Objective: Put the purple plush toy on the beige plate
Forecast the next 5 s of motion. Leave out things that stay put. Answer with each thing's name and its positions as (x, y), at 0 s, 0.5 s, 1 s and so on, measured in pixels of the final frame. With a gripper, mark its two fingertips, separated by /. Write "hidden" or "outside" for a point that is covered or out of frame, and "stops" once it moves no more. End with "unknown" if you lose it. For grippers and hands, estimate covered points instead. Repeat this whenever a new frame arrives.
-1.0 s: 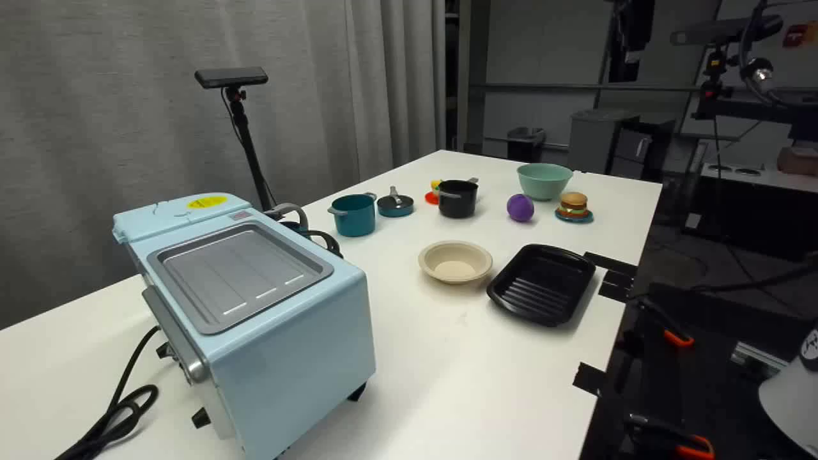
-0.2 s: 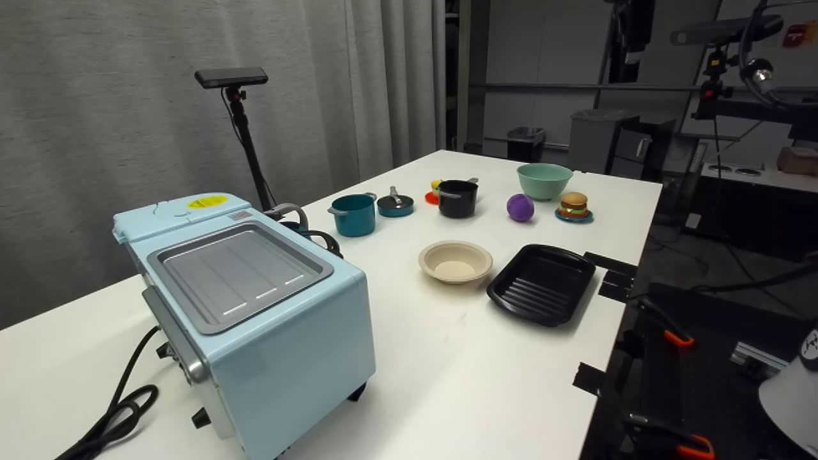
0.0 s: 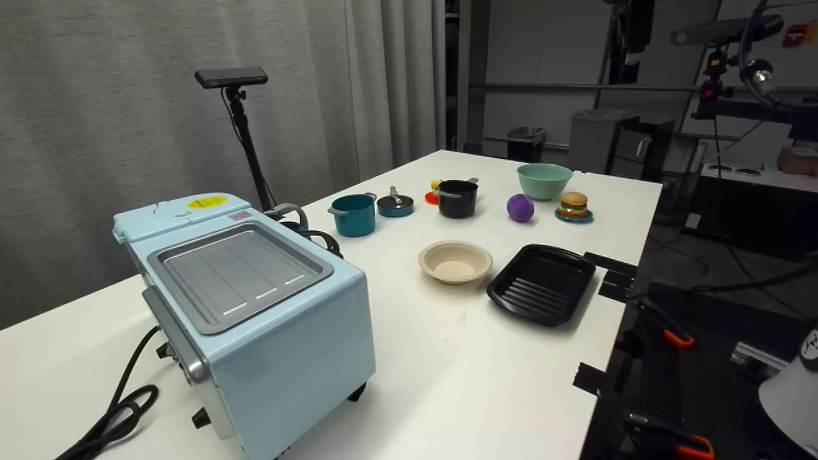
gripper: (617, 83)/(627, 84) (617, 86)/(624, 85) (622, 87)/(615, 86) (605, 39)/(581, 37) (602, 42)/(578, 40) (579, 85)/(552, 89) (563, 143)/(536, 150) (550, 169)/(522, 177) (547, 175)/(519, 183) (540, 187)/(512, 196) (533, 198)/(505, 207)

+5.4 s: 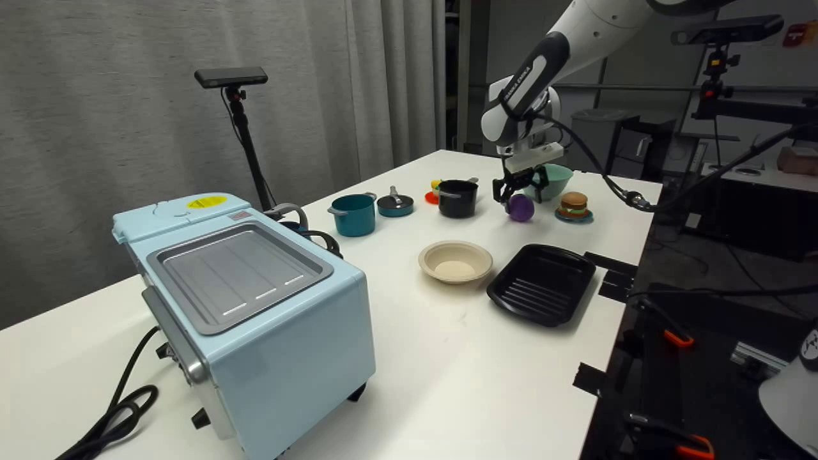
purple plush toy: (520, 207) (523, 204) (509, 185) (478, 167) (456, 170) (458, 204) (465, 229) (464, 250) (456, 255) stops
gripper: (538, 202)/(510, 212) (533, 205)/(516, 211) (513, 190)/(505, 193) (485, 159)/(478, 160) (456, 174)/(449, 176) (462, 209)/(455, 210) (472, 235)/(465, 237) (470, 255)/(463, 257) (461, 260)/(454, 263) (462, 249)/(441, 257) (463, 232)/(438, 241)

